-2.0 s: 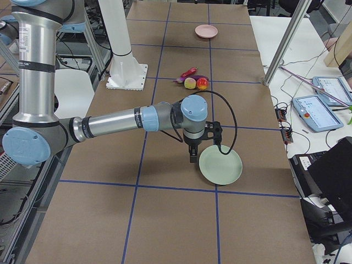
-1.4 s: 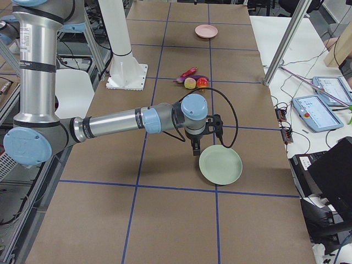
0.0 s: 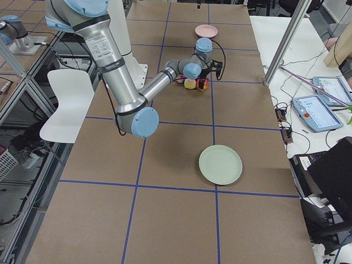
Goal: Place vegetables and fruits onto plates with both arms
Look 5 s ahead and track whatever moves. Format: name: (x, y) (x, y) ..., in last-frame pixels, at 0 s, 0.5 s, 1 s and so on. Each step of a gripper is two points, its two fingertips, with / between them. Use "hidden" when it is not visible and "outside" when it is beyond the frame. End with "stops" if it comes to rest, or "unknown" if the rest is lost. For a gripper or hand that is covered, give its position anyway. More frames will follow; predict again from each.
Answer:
red pomegranate: (202, 84) (202, 84) (202, 84) (202, 84) (202, 84) (202, 84) (210, 88) (223, 96) (235, 105) (231, 126) (228, 146)
robot's left gripper: (200, 6)/(199, 9) (199, 7)/(199, 11) (199, 7)/(198, 11) (199, 7)/(198, 11) (199, 7)/(198, 11) (199, 7)/(198, 11) (201, 11)/(200, 14) (198, 33)/(200, 37) (190, 51)/(195, 55) (190, 64)/(196, 69) (189, 70)/(195, 75)
robot's right gripper: (205, 77)/(202, 88) (215, 72)/(210, 83) (215, 75)/(208, 84) (210, 79)/(204, 88) (207, 79)/(201, 88) (206, 79)/(200, 87) (208, 78)/(202, 85) (227, 80)/(221, 88) (239, 100)/(235, 110) (237, 127)/(236, 139) (231, 140)/(231, 152)

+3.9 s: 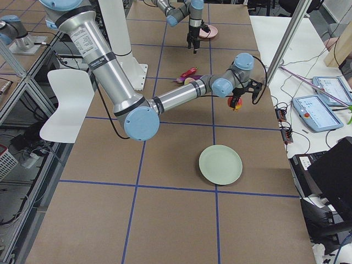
red pomegranate: (235, 103) (232, 124) (228, 144) (223, 156) (221, 163) (219, 168) stops
red chili pepper: (189, 72) (188, 72) (188, 72) (193, 69) (200, 53) (208, 34) (210, 28) (209, 30) stops
robot's left gripper: (190, 49)/(195, 54) (190, 63)/(197, 68) (188, 69)/(195, 75) (194, 70)/(197, 73) (209, 52)/(212, 53) (214, 30)/(216, 32) (213, 26)/(213, 29) (214, 24)/(216, 29) (212, 31)/(216, 36) (208, 38)/(212, 43) (205, 44)/(210, 48)
robot's right gripper: (238, 98)/(234, 108) (238, 125)/(236, 136) (232, 139)/(231, 151) (226, 149)/(226, 161) (222, 153)/(222, 166) (219, 126)/(218, 141) (208, 95)/(205, 108) (199, 78)/(193, 88) (195, 74)/(189, 83) stops

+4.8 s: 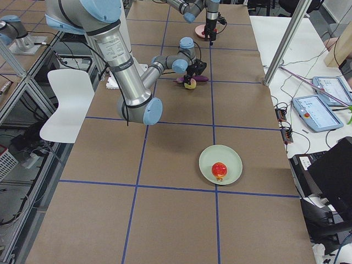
yellow-pink peach: (190, 83) (190, 83) (191, 83) (193, 86) (208, 103) (222, 121) (222, 134) (221, 148) (220, 160) stops
purple eggplant: (193, 79) (193, 79) (193, 79) (193, 79) (193, 79) (193, 79) (196, 73) (200, 67) (204, 59) (207, 36) (206, 26)
robot's left gripper: (206, 41)/(211, 46) (201, 50)/(206, 55) (200, 53)/(205, 58) (200, 53)/(205, 58) (197, 59)/(202, 64) (194, 71)/(198, 78) (192, 75)/(195, 82) (198, 75)/(199, 78) (206, 58)/(207, 60) (210, 33)/(211, 36) (208, 23)/(209, 26)
robot's right gripper: (196, 75)/(190, 84) (195, 78)/(189, 87) (194, 80)/(190, 86) (197, 80)/(192, 86) (212, 88)/(207, 95) (227, 116)/(225, 124) (230, 138)/(228, 146) (227, 152)/(226, 161) (228, 140)/(227, 153) (228, 127)/(227, 141) (227, 125)/(226, 139)

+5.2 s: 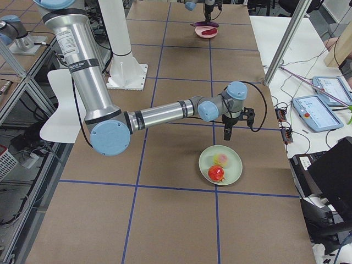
robot's left gripper: (207, 23)/(207, 25) (206, 20)/(207, 26) (208, 19)/(209, 25) (208, 19)/(210, 25) (212, 12)/(211, 18) (214, 3)/(212, 8) (210, 0)/(208, 4) outside/(208, 4) stops
robot's right gripper: (227, 125)/(226, 139) (226, 124)/(225, 138) (225, 124)/(224, 138) (226, 121)/(225, 135) (231, 121)/(230, 137) (228, 131)/(229, 148) (210, 143)/(211, 161) (203, 145)/(204, 163) stops

